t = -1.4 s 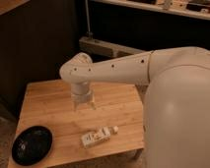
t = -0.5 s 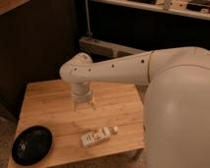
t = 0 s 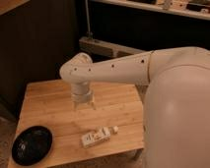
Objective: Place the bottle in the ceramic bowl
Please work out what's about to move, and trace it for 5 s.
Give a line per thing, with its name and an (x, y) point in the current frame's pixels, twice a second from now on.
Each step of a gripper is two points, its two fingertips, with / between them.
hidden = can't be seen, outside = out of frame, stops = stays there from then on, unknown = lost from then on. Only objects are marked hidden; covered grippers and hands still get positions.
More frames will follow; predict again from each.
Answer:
robot's right gripper: (74, 111)/(94, 108) (74, 111)/(94, 108) (74, 111)/(94, 108) (73, 114)/(93, 108) (77, 118)/(95, 106) (77, 118)/(95, 106) (77, 116)/(94, 104) (83, 105)/(93, 89) (88, 107)/(93, 88) (89, 112)/(93, 93) (87, 121)/(89, 102)

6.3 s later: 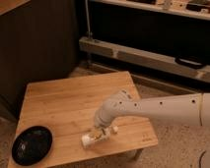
robot's right gripper: (89, 138)/(91, 119) (90, 141)/(94, 122) (93, 145)/(96, 126) (89, 145)/(93, 127) (88, 146)/(91, 127) (86, 146)/(90, 128) (86, 146)/(89, 128) (86, 146)/(89, 128) (86, 144)/(89, 130) (86, 141)/(88, 132) (86, 141)/(88, 132)

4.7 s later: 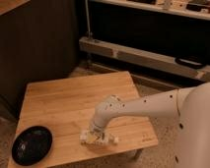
plastic bottle with white cap: (98, 138) (97, 140) (82, 132) (68, 124) (55, 119) (54, 119) (49, 123) (38, 128) (29, 133) (31, 138) (32, 142)
robot's right gripper: (86, 141)/(88, 132) (86, 140)/(87, 133) (83, 129)/(84, 127) (65, 114)/(66, 112) (46, 117)/(46, 115) (44, 118)/(45, 116) (39, 123)/(40, 120) (29, 127)/(29, 125) (15, 136)/(15, 134) (12, 147)/(10, 133) (16, 150)/(14, 130)

